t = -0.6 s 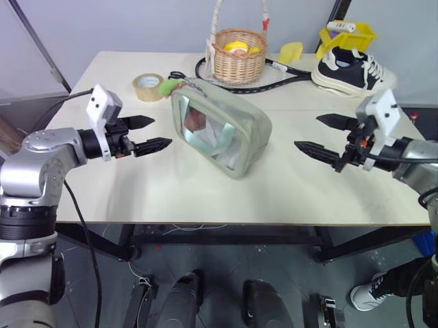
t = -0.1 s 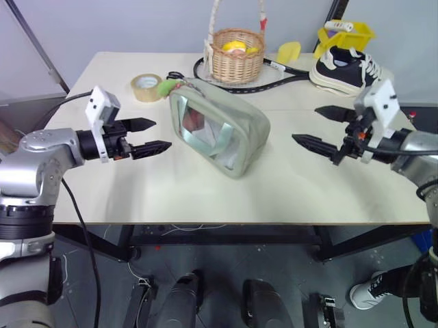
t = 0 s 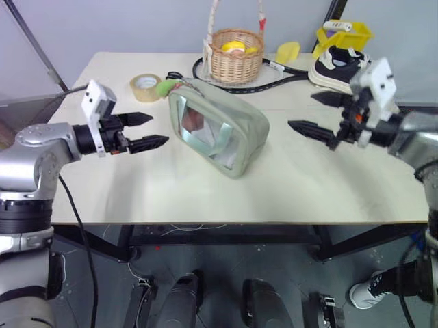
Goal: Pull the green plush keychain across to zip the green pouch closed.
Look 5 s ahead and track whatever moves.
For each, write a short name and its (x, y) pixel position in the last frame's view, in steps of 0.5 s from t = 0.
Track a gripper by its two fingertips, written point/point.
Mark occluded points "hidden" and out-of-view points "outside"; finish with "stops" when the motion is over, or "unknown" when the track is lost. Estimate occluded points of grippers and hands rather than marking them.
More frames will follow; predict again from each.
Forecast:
green pouch: (218, 127) (214, 127) (211, 128) (216, 133) (230, 146) (231, 145) (231, 143) (229, 141) stops
green plush keychain: (167, 87) (162, 88) (157, 90) (157, 107) (170, 136) (174, 132) (173, 129) (170, 129) (192, 124) (214, 119) (222, 118)
left gripper: (153, 118)/(169, 138) (152, 108)/(166, 132) (150, 102)/(163, 128) (150, 108)/(164, 133) (159, 112)/(172, 137) (169, 113)/(181, 139) (168, 118)/(179, 142) (163, 128)/(170, 143) (176, 115)/(183, 132) (188, 102)/(197, 121) (177, 134)/(181, 146)
right gripper: (310, 96)/(287, 122) (248, 103)/(233, 124) (202, 109)/(194, 124) (220, 118)/(218, 124) (239, 138)/(238, 146) (254, 119)/(253, 144) (270, 116)/(269, 139) (279, 128)/(276, 135) stops

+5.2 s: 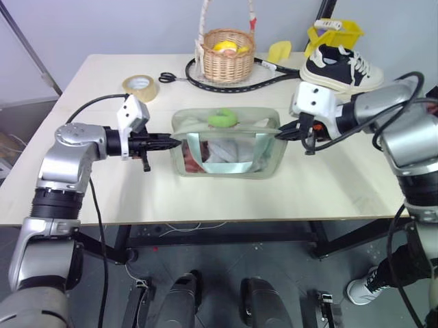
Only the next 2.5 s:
green pouch: (228, 143) (233, 143) (234, 143) (236, 150) (237, 153) (235, 154)
green plush keychain: (223, 119) (229, 119) (291, 112) hidden hidden (298, 176)
right gripper: (278, 130)/(274, 137) (242, 117)/(237, 130) (289, 108)/(286, 117) (307, 147)/(305, 153) (309, 152)/(296, 164) (333, 118)/(312, 138)

